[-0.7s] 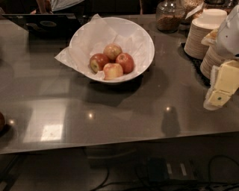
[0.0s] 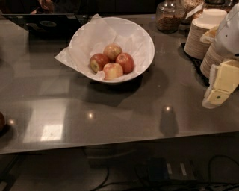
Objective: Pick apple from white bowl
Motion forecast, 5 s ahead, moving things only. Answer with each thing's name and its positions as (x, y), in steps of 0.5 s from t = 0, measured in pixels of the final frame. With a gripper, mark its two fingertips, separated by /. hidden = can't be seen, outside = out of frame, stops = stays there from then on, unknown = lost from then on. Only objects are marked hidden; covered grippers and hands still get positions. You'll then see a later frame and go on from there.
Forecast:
robot gripper: (206, 106)/(201, 40) (189, 93)/(181, 28) (176, 84)/(169, 21) (166, 77)/(160, 16) (155, 70)/(151, 15) (144, 64)/(142, 16) (136, 60)/(137, 16) (134, 57)/(135, 22) (134, 57)/(134, 27) (134, 60)/(134, 33) (133, 64)/(133, 38)

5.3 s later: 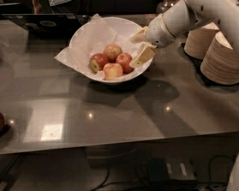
red apple: (125, 63) (125, 63) (125, 63) (125, 63) (124, 62) (123, 62) (122, 62) (122, 62) (122, 62) (122, 58) (124, 52)
robot gripper: (131, 66)/(131, 40) (128, 68)/(127, 43) (124, 70)/(122, 46) (123, 72)/(120, 47) (124, 74)/(120, 48) (123, 75)/(121, 49) (122, 73)/(120, 50) (121, 72)/(119, 51) (121, 72)/(119, 51) (121, 68)/(120, 48) (122, 62)/(121, 42)

